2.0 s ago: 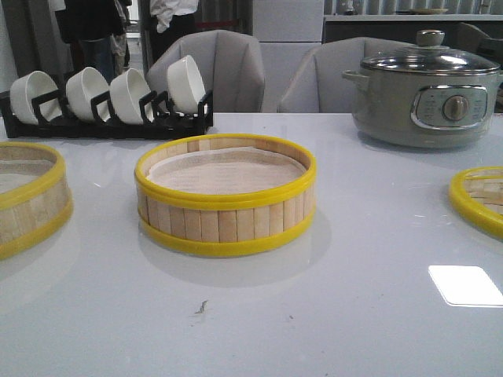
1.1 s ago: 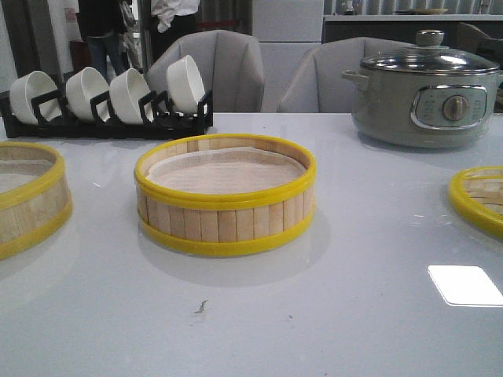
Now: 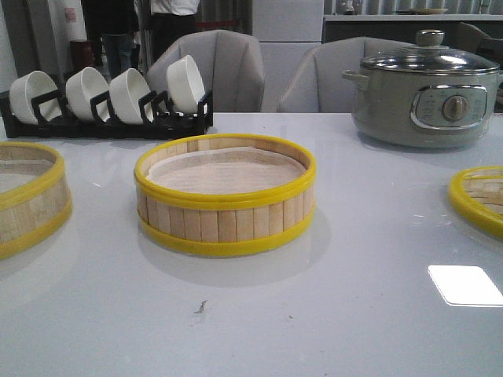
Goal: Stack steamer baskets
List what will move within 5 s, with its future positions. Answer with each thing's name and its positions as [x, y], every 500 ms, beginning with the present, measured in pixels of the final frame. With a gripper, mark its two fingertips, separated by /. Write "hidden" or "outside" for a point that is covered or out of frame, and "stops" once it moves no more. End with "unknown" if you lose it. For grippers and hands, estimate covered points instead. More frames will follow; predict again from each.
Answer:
yellow-rimmed bamboo steamer basket: [24, 200] [24, 200] [24, 200] [25, 199] [65, 137] [202, 118] [207, 127] [213, 137] [218, 146] stops
left gripper: outside outside [35, 191]/[83, 198] [55, 194]/[71, 197] [130, 110]/[146, 115] [274, 90]/[289, 94] [282, 107]/[298, 111] [289, 124]/[306, 129] [297, 140]/[314, 146] [292, 132]/[335, 142] [297, 102]/[338, 108]

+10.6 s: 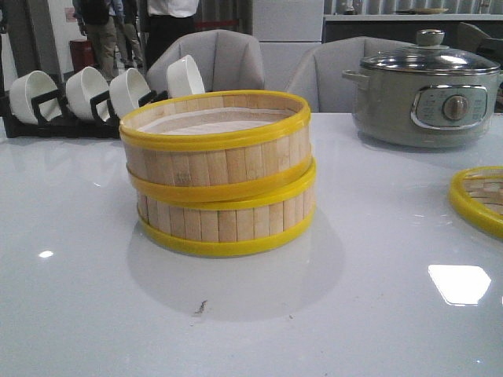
yellow-rimmed woven steamer lid: [486, 201] [486, 201] [486, 201] [486, 201] [486, 201] [486, 201] [486, 201] [486, 201] [486, 201] [480, 169] [470, 116]

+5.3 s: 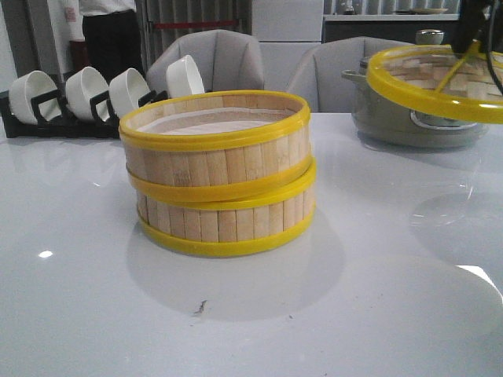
yellow-rimmed woven steamer lid: [464, 83] [328, 52] [244, 77] [219, 90] [217, 104] [215, 107] stops
right gripper: [460, 52]/[486, 51] [322, 17]/[348, 16] [238, 41]/[261, 40] [210, 57]/[234, 56] [208, 72]/[231, 71] [204, 76]/[229, 75] [200, 76]/[227, 74] [193, 54]/[232, 53] outside outside outside

